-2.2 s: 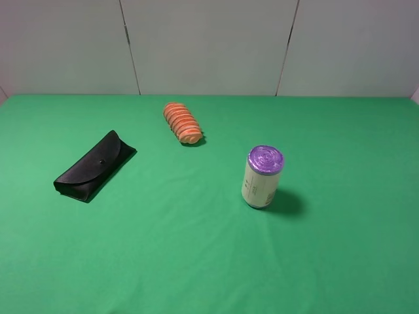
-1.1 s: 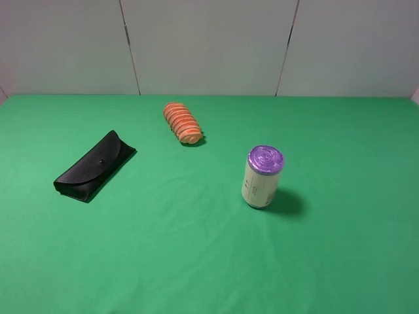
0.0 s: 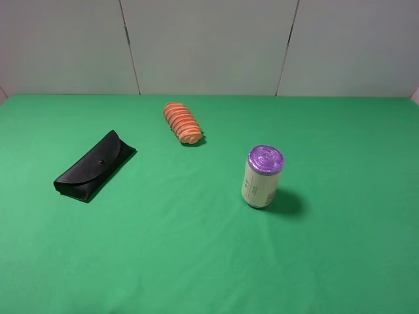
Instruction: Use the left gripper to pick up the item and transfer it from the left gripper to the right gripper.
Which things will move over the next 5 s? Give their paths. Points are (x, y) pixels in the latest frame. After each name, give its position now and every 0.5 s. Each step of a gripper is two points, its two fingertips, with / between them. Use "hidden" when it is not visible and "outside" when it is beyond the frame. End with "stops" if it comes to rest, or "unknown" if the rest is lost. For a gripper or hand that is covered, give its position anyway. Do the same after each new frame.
black leather glasses case: (96, 166) (96, 166) (96, 166) (96, 166) (96, 166) (96, 166) (96, 166) (95, 165) (91, 157) (77, 138) (67, 111)
left gripper: outside outside (7, 164)/(0, 132) (52, 177)/(39, 150) (88, 189)/(70, 166) (97, 192)/(74, 171) (95, 195)/(73, 177) (92, 191)/(76, 177) (86, 183)/(73, 172) (71, 167)/(58, 154) (59, 142)/(45, 126)

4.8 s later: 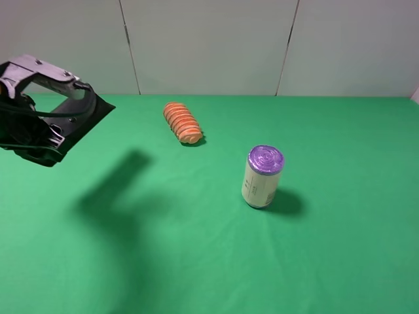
black leather glasses case: (65, 126) (76, 91) (116, 76) (167, 94) (204, 106) (228, 107) (245, 102) (265, 117) (272, 108) (276, 104) (283, 108)
left gripper: (58, 157)/(45, 143) (66, 122)/(51, 102) (99, 108)/(85, 79) (140, 126)/(129, 94) (171, 135)/(165, 100) (191, 137)/(185, 101) (206, 137)/(200, 101) (223, 146)/(219, 112) (230, 142)/(224, 108) (231, 142)/(224, 106) (244, 141)/(225, 84)
right gripper: outside outside outside (348, 105)/(354, 110) (310, 82)/(316, 89) (291, 84)/(294, 92) (285, 87)/(289, 95) (283, 91)/(288, 99) (286, 93)/(290, 101) (292, 93)/(293, 100) (294, 97)/(296, 102)

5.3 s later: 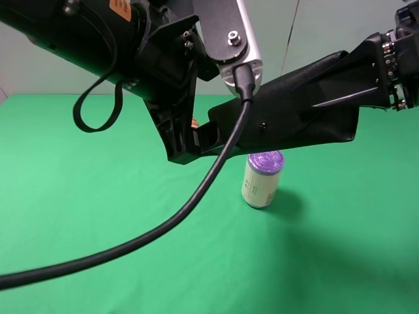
black leather glasses case: (287, 110) (287, 110) (287, 110) (288, 110) (293, 118) (299, 126) (300, 125) (303, 100) (330, 58) (340, 87) (349, 122)
left gripper: (251, 140)/(226, 72) (200, 120)/(168, 37) (64, 87)/(7, 14) outside outside outside outside outside outside outside outside
right gripper: (295, 100)/(297, 103) (295, 100)/(297, 103) (295, 100)/(297, 103) (295, 100)/(297, 104) (300, 109)/(302, 112) (305, 117)/(307, 120) (305, 117)/(307, 120) (307, 95)/(312, 94) (327, 55)/(334, 52) (330, 89)/(340, 83) (330, 129)/(344, 120)

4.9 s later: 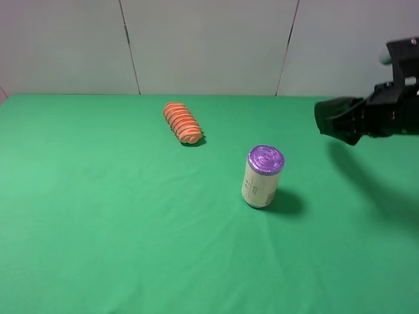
black leather glasses case: (345, 119) (354, 134) (345, 148) (343, 154) (342, 160) (343, 166) (346, 176) stops
right gripper: (329, 126)/(342, 117) (329, 140)/(347, 131) (319, 158)/(338, 149) (313, 169)/(329, 159) (307, 179)/(317, 165) (302, 173)/(315, 156) (315, 151)/(333, 130) (354, 132)/(377, 104) (392, 130)/(416, 99) outside outside

